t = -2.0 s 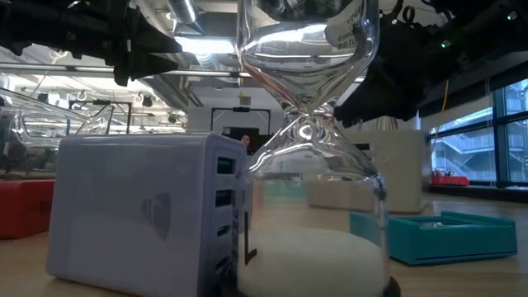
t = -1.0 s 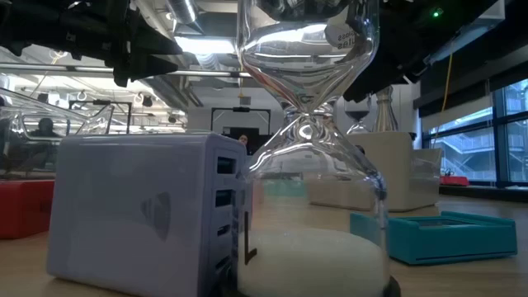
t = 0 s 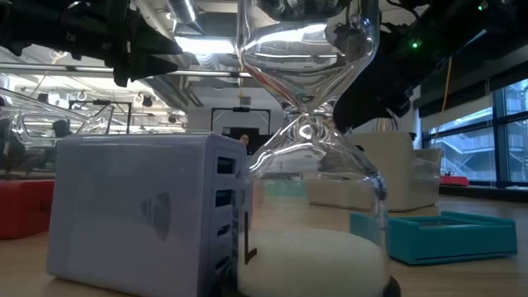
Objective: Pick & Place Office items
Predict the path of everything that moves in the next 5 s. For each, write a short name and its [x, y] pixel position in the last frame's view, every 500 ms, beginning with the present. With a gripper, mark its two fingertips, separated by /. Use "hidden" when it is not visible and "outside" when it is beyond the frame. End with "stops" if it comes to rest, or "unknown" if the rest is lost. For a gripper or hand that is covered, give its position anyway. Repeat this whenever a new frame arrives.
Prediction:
robot's right gripper: [324, 130]/[335, 132] [319, 124]/[335, 126] [319, 63]/[333, 77] [276, 59]/[283, 73] [270, 68]/[275, 84] [251, 61]/[262, 82] [247, 84]/[251, 93] [251, 113]/[234, 103] [247, 157]/[219, 137] [246, 158]/[224, 142] [248, 174]/[225, 156]

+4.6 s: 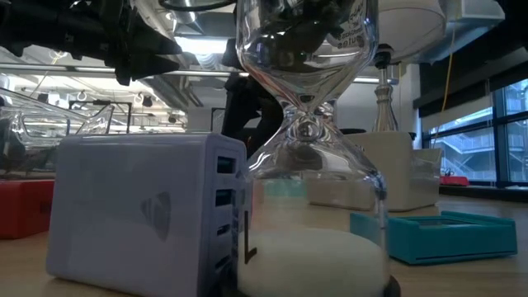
robot's right gripper: [245, 158]/[225, 142] [249, 175]/[226, 157] [248, 176]/[227, 161] [241, 173]/[223, 159] [241, 187]/[224, 171] [252, 191]/[238, 180] [248, 189]/[241, 182] [243, 187]/[246, 184] [231, 180]/[251, 188] [220, 174]/[244, 181] [221, 174]/[245, 181]

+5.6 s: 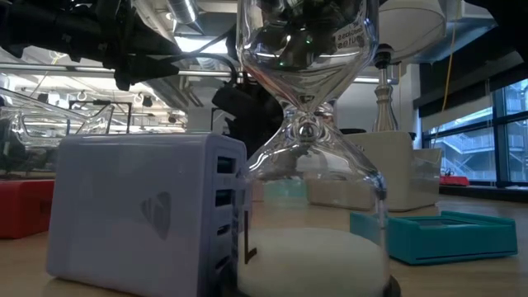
pink block: [254, 189] [261, 139] hidden hidden hidden hidden hidden hidden hidden hidden hidden
robot's right gripper: [229, 177]/[243, 180] [254, 128]/[265, 134] [281, 143]/[293, 144] [296, 169]/[308, 169] [290, 168]/[306, 168] [275, 146]/[290, 148] [257, 125]/[256, 126] [220, 90]/[213, 102] [207, 107]/[197, 124] [200, 146]/[193, 158] [210, 162]/[205, 170]

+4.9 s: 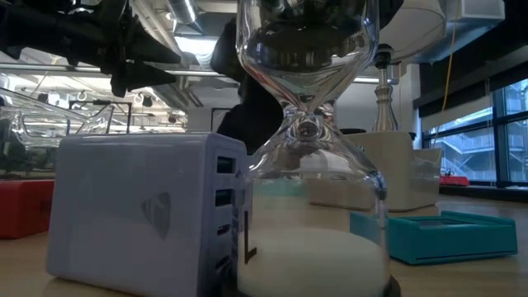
red block: hidden hidden [243, 113] [282, 117] hidden hidden hidden hidden hidden hidden hidden
robot's right gripper: [210, 162]/[205, 170] [210, 168]/[208, 171] [233, 119]/[237, 122] [280, 101]/[284, 100] [307, 150]/[311, 148] [312, 158]/[316, 157] [312, 159]/[317, 157] [302, 105]/[308, 108] [387, 34]/[365, 63] outside/[518, 84] outside

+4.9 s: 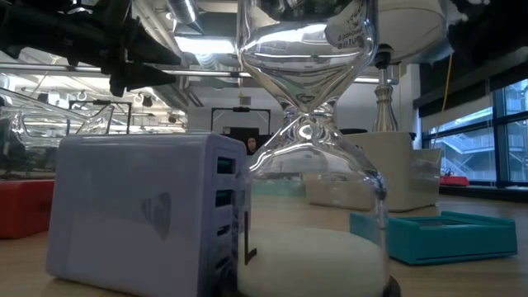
robot's right gripper: outside outside outside outside outside outside [308, 54]/[306, 54] [284, 104]/[287, 102] [297, 152]/[301, 148] [296, 158]/[300, 156] [297, 160]/[301, 158]

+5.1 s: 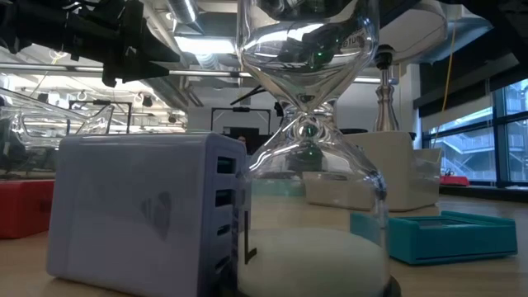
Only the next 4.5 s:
robot's right gripper: [299, 161]/[303, 159] [300, 161]/[304, 159] [297, 161]/[303, 160] [305, 149]/[314, 146] [345, 106]/[346, 105] [406, 69]/[387, 76] [421, 90]/[383, 108] [419, 88]/[368, 112] [451, 117]/[390, 138] [506, 199]/[400, 192]

